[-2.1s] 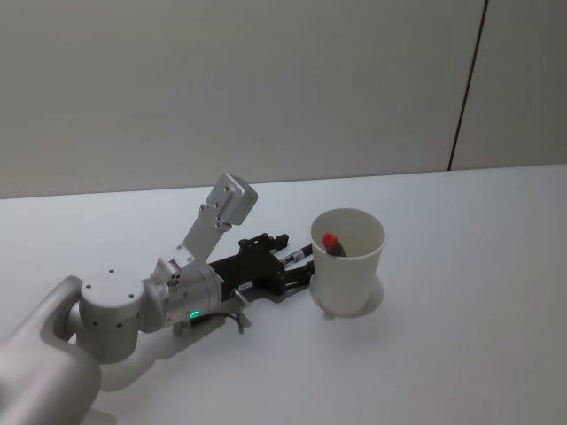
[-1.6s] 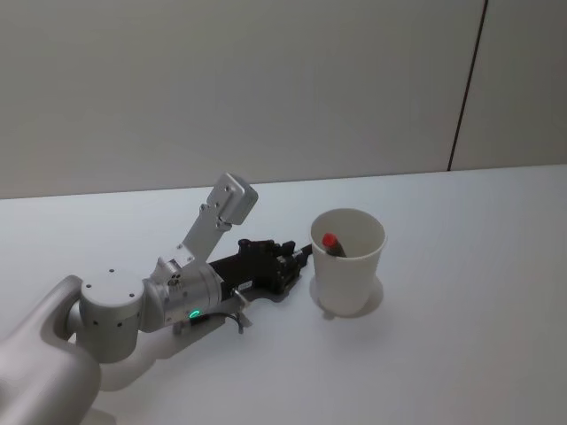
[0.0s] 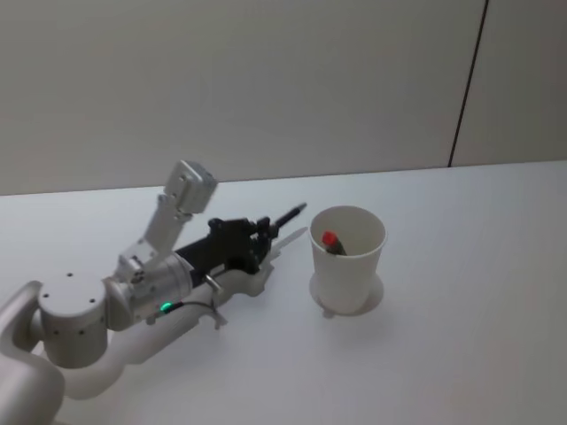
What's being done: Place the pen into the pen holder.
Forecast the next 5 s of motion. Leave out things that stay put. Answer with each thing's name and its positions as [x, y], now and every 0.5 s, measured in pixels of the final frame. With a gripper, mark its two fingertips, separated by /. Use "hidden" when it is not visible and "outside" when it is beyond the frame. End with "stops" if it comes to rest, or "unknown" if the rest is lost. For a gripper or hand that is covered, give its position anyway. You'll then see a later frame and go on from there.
black pen: [264, 233] [237, 166] [239, 152] [253, 150] [274, 163] [268, 146] [252, 117] [241, 99] [237, 100] [234, 104] [237, 97]
robot's left gripper: [269, 226]/[275, 231] [241, 163]/[248, 169] [224, 127]/[232, 133] [260, 147]/[267, 153] [279, 159]/[285, 165] [273, 143]/[280, 149] [253, 103]/[260, 109] [243, 89]/[249, 95] [240, 91]/[247, 96] [235, 98]/[243, 102] [239, 91]/[246, 95]
robot's right gripper: outside outside outside outside outside [561, 150]/outside [489, 114]/[544, 110] [451, 91]/[501, 93] [426, 77]/[478, 77] [402, 61]/[455, 62] [392, 52]/[442, 57]

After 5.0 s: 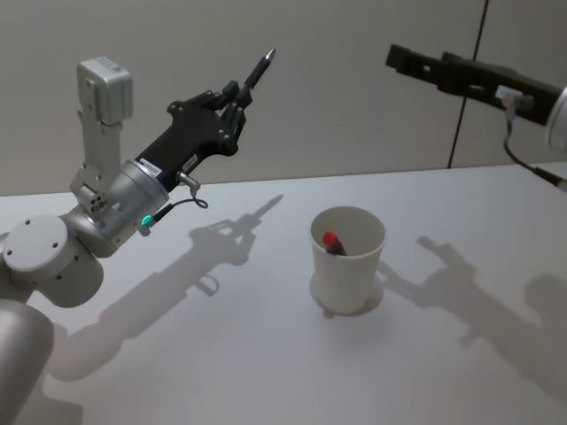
black pen: [237, 97] [245, 86] [246, 83] stops
robot's left gripper: [239, 91]/[246, 95] [246, 78]/[254, 82] [249, 74]/[257, 79] stops
robot's right gripper: [392, 52]/[442, 57] [351, 14]/[397, 33] [343, 17]/[388, 38] [349, 63]/[394, 81] [338, 51]/[380, 73] [311, 30]/[349, 53] [297, 57]/[338, 72] [289, 44]/[329, 65] [275, 35]/[314, 59] [249, 29]/[290, 53] [246, 32]/[289, 53]

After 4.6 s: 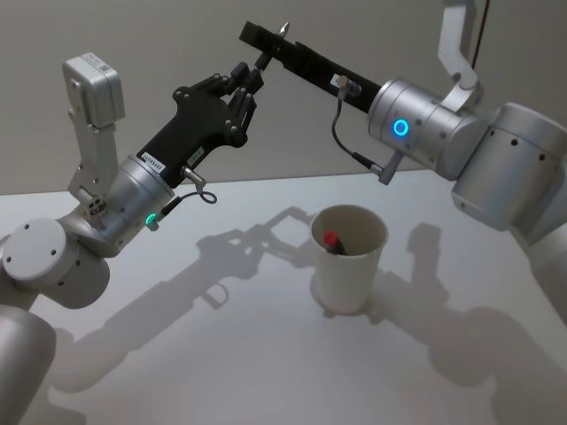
black pen: [247, 81] [247, 80] [247, 79] [247, 79] [247, 70] [247, 64] stops
robot's left gripper: [249, 72]/[257, 77] [249, 72]/[257, 77] [249, 72]/[257, 77] [249, 71]/[257, 75] [249, 61]/[257, 66] stops
robot's right gripper: [247, 29]/[288, 52] [245, 33]/[287, 53] [235, 36]/[278, 56] [245, 36]/[287, 58] [247, 31]/[286, 56] outside/[268, 19] outside/[274, 16] [246, 4]/[283, 32] [245, 6]/[283, 33] [246, 12]/[283, 39] [251, 18]/[274, 35]

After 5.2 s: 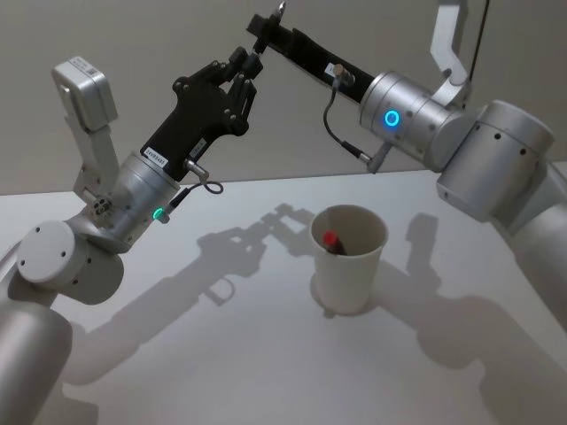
black pen: [247, 64] [253, 67] [253, 67] [253, 67] [253, 67] [255, 65] [324, 29] [402, 0] [492, 6] [481, 33] [416, 68]
robot's left gripper: [248, 57]/[256, 62] [248, 57]/[256, 62] [248, 57]/[256, 62] [248, 57]/[256, 62] [248, 57]/[256, 62] [241, 50]/[268, 64] [230, 44]/[280, 71] [229, 44]/[280, 72] [204, 39]/[257, 69] [148, 37]/[200, 70] [110, 34]/[163, 70]
robot's right gripper: [255, 22]/[271, 33] [263, 27]/[268, 31] [263, 27]/[268, 31] [263, 27]/[268, 31] [263, 27]/[268, 31] [265, 25]/[270, 28] outside outside outside outside [417, 18]/[423, 18]

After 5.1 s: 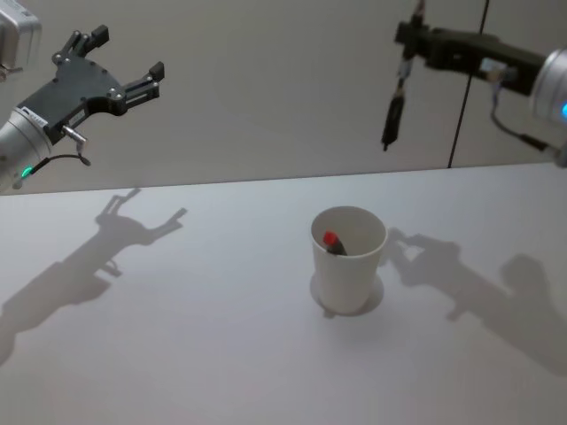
black pen: [403, 75] [353, 138] [339, 197] [330, 243] stops
robot's left gripper: [107, 34]/[159, 70] [97, 33]/[150, 70] [94, 33]/[147, 70] [93, 33]/[146, 69] [93, 33]/[146, 69] [93, 33]/[146, 69] [93, 33]/[146, 70] [93, 33]/[146, 69] [93, 33]/[146, 69] [95, 35]/[148, 71] [144, 73]/[197, 107]
robot's right gripper: [401, 30]/[408, 30] [340, 98]/[347, 95] [301, 164]/[308, 160] [277, 191]/[299, 175] [269, 192]/[312, 159] [314, 137]/[368, 103] [361, 92]/[424, 61] [376, 79]/[441, 49] [429, 44]/[497, 9] [496, 25]/outside [475, 62]/[543, 30]

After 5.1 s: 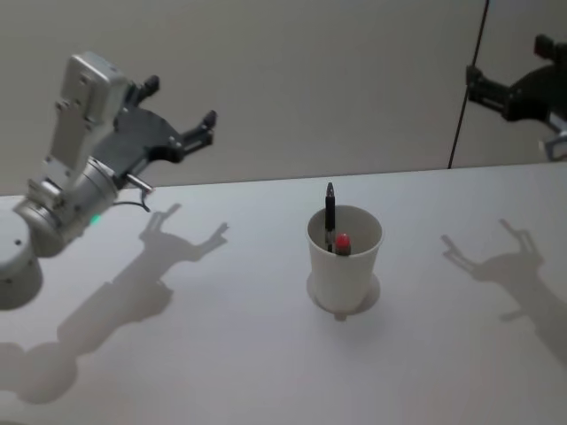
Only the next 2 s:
robot's left gripper: [158, 83]/[210, 117] [210, 127]/[264, 157] [235, 149]/[292, 178] stops
robot's right gripper: [470, 72]/[537, 41] [453, 118]/[516, 93] [441, 169]/[502, 148] [436, 196]/[497, 177] [436, 197]/[496, 178]

